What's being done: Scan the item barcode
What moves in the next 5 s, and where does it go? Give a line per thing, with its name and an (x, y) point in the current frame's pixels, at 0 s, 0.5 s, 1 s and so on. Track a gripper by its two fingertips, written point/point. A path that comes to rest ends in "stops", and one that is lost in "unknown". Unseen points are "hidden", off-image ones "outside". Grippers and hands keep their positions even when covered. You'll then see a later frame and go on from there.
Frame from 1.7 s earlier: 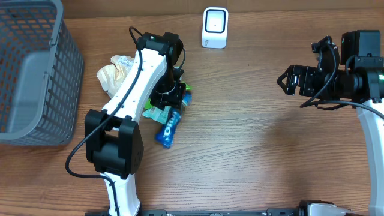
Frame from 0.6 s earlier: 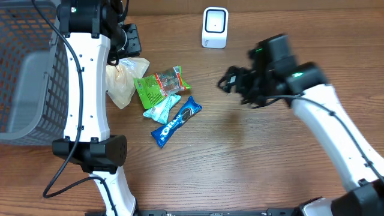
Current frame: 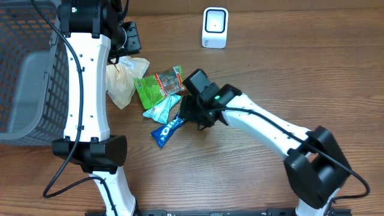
blue Oreo pack: (176, 121) (174, 121) (173, 121) (173, 121) (176, 125) (188, 110) (201, 96) (221, 79) (226, 90) (227, 98) (241, 107)
robot's right gripper: (181, 114)/(196, 119) (181, 119)/(191, 122) (177, 117)/(192, 121) (174, 112)/(190, 115) (178, 120)/(185, 121) (188, 106)/(190, 107) (190, 99)/(190, 100) (220, 73)/(220, 73) (226, 84)/(225, 82) (226, 94)/(227, 93) (254, 113)/(255, 113)

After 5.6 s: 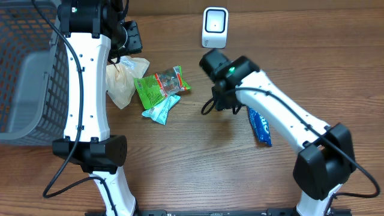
blue Oreo pack: (258, 118) (258, 118) (258, 118) (261, 117) (264, 117) (259, 101) (263, 107) (261, 119) stops
robot's right gripper: (226, 104)/(240, 101) (260, 105)/(274, 108) (267, 121)/(279, 127) (259, 129)/(266, 133) (267, 129)/(268, 129) (263, 115)/(264, 115) (272, 121)/(273, 121) (241, 129)/(257, 123) (244, 117)/(261, 116) (251, 119)/(266, 116) (257, 121)/(269, 119)

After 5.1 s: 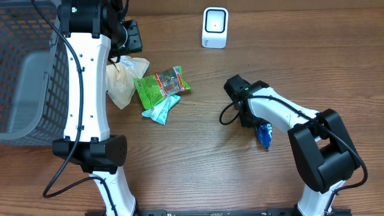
blue Oreo pack: (262, 120) (247, 119) (224, 118) (211, 99) (210, 64) (217, 52) (221, 48) (223, 37) (225, 27) (227, 26) hidden
robot's left gripper: (120, 50)/(134, 46) (120, 50)/(134, 46) (120, 50)/(134, 46) (117, 51)/(137, 45) (110, 52)/(144, 43) stops
robot's right gripper: (259, 121)/(267, 119) (247, 119)/(247, 119) (217, 115)/(217, 115) (207, 97)/(207, 97) (204, 59)/(204, 59) (213, 49)/(213, 49) (212, 37)/(213, 36) (217, 29)/(217, 28) (222, 24)/(222, 23) (226, 24)/(226, 24) (229, 37)/(229, 37)

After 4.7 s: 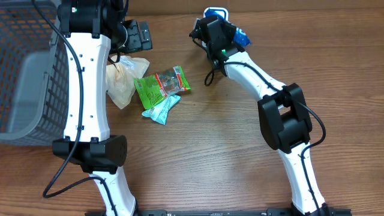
blue Oreo pack: (228, 28) hidden (317, 89) (315, 92) (312, 95) (310, 99) stops
green snack bag: (161, 86) (161, 86) (161, 86) (161, 86) (161, 86) (161, 86) (161, 86) (162, 87) (172, 89) (193, 94) (213, 99)
robot's right gripper: (226, 30)/(227, 29) (242, 38)/(243, 38) (316, 74)/(317, 74) (322, 92)/(328, 97) (287, 73)/(294, 80) (208, 71)/(223, 81) (177, 86)/(191, 95) (182, 91)/(184, 93) (197, 90)/(197, 90) (233, 97)/(234, 98) (238, 91)/(241, 93)

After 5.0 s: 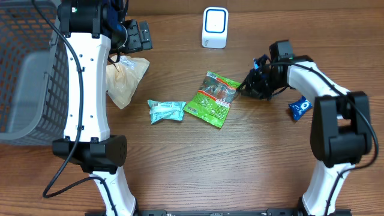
green snack bag: (213, 99) (213, 99) (213, 100) (212, 100) (210, 100) (208, 99) (204, 98) (204, 99) (208, 101) (206, 101) (203, 100)
robot's right gripper: (238, 91)/(241, 93) (208, 78)/(216, 81) (198, 103)/(209, 107) (223, 111)/(237, 115) (226, 89)/(243, 94) (205, 90)/(225, 102) (207, 87)/(221, 99) (211, 99)/(229, 107) (220, 104)/(244, 105) (205, 90)/(227, 105) (210, 100)/(216, 105)

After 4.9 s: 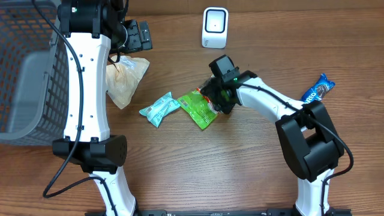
green snack bag: (205, 101) (205, 103) (207, 106) (207, 106) (207, 106) (216, 105) (226, 100) (227, 98) (225, 100) stops
robot's right gripper: (207, 95)/(220, 106) (215, 107)/(217, 108) (220, 98)/(239, 97) (192, 96)/(219, 103) (200, 98)/(219, 105) (210, 103)/(213, 103) (223, 98)/(224, 98) (213, 102)/(222, 92) (216, 94)/(239, 83) (214, 110)/(235, 101) (218, 108)/(232, 103)

